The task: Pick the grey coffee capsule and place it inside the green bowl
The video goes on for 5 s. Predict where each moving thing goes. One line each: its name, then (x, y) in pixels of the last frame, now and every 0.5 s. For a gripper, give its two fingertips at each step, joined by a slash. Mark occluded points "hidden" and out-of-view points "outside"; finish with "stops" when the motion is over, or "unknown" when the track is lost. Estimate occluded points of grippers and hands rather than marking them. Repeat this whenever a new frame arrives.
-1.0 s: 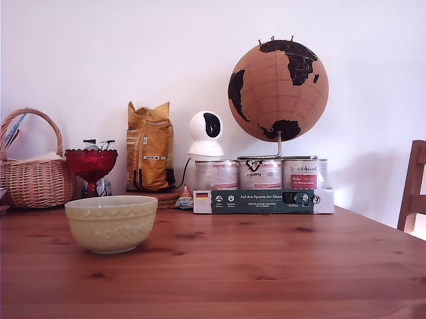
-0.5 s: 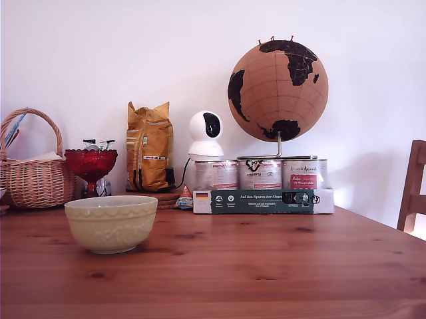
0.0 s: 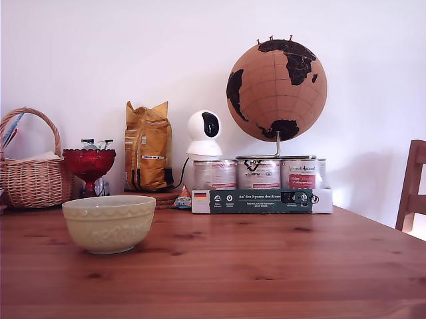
gripper: outside outside outside outside outside (31, 165)/(43, 160) (132, 145)/(141, 143) (132, 164)/(142, 163) (111, 200)/(126, 198) (112, 201)/(120, 199) (92, 120)/(92, 120)

